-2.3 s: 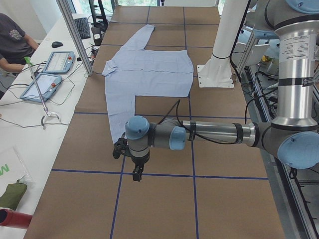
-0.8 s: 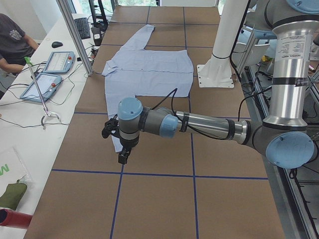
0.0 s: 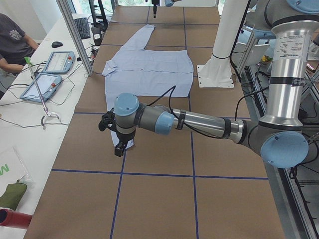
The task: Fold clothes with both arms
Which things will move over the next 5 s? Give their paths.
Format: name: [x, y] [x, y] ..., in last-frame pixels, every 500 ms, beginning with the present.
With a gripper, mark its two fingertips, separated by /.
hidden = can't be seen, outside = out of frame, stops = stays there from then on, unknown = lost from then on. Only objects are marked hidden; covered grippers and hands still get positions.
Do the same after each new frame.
robot's left gripper: [121, 154]/[130, 138] [122, 153]/[131, 137] [122, 152]/[131, 136] [121, 150]/[130, 135] [121, 150]/[130, 135] [121, 150]/[130, 134] [121, 149]/[130, 134] [121, 149]/[130, 133] stops
robot's right gripper: [155, 17]/[155, 14] [154, 23]/[155, 19] [154, 26]/[154, 23] [153, 27]/[153, 25] [153, 27]/[153, 26] [154, 27]/[154, 25] [154, 26]/[154, 25] [154, 26]/[154, 26] [152, 23]/[152, 23] [154, 22]/[154, 22] [153, 25]/[154, 23]

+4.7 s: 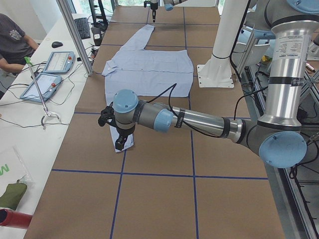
robot's right gripper: [155, 22]/[155, 22] [153, 26]/[153, 23] [154, 26]/[154, 24] [154, 27]/[154, 25] [154, 27]/[154, 25] [154, 27]/[154, 25] [154, 27]/[155, 25] [154, 26]/[154, 26] [152, 24]/[152, 24] [147, 22]/[147, 22] [140, 28]/[140, 28]

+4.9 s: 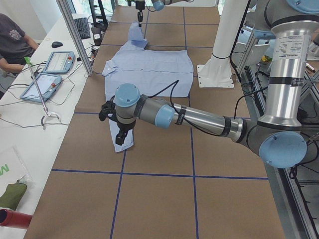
robot's right gripper: [141, 26]/[141, 26] [136, 34]/[136, 34] [134, 42]/[134, 42] [131, 51]/[131, 51] [131, 61]/[131, 61] [133, 67]/[133, 67] [136, 71]/[136, 71] [135, 75]/[135, 75] [137, 80]/[136, 77] [139, 76]/[138, 71] [141, 60]/[142, 54]

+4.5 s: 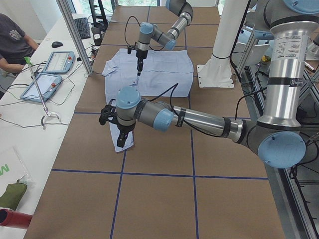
robot's left gripper: [122, 145]/[129, 129] [123, 143]/[125, 128] [127, 146]/[126, 131] [127, 147]/[126, 136] [126, 147]/[125, 139] [126, 147]/[125, 142] [125, 147]/[124, 143] [125, 145]/[125, 144] [125, 139]/[125, 139] [122, 121]/[122, 121] [121, 89]/[121, 89]
robot's right gripper: [139, 76]/[138, 71] [141, 59]/[142, 53] [146, 39]/[145, 33] [147, 27]/[145, 21] [148, 22]/[146, 17] [148, 21]/[146, 16] [148, 21]/[146, 16] [148, 21]/[146, 16] [148, 21]/[146, 16] [149, 21]/[148, 16] [151, 20]/[150, 15]

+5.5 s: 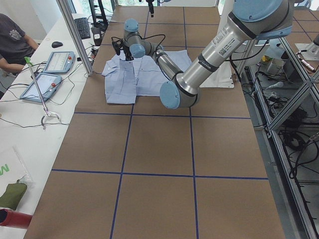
robot's left gripper: [127, 63]/[127, 63] [132, 45]/[132, 45] [136, 42]/[136, 42] [139, 48]/[139, 48] [148, 51]/[148, 51] [151, 52]/[147, 45] [154, 60]/[150, 50] [159, 65]/[156, 54] [161, 66]/[158, 56] stops
robot's right gripper: [153, 18]/[151, 12] [154, 16]/[152, 11] [154, 16]/[152, 11] [154, 16]/[152, 11] [154, 16]/[153, 11] [154, 16]/[153, 11] [154, 18]/[153, 13] [159, 30]/[160, 27] [172, 42]/[172, 38] [182, 50]/[182, 45] [184, 53]/[184, 48]

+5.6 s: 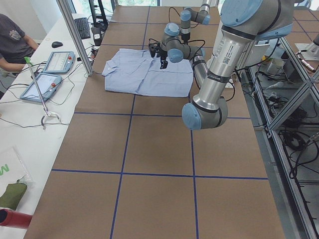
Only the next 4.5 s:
robot's left gripper: [161, 69]/[158, 58] [161, 69]/[158, 58] [161, 69]/[158, 58] [161, 70]/[158, 59] [166, 80]/[162, 70] [177, 91]/[174, 82] [183, 95]/[180, 87] [184, 97]/[181, 90] [183, 98]/[181, 92] [185, 98]/[183, 92]

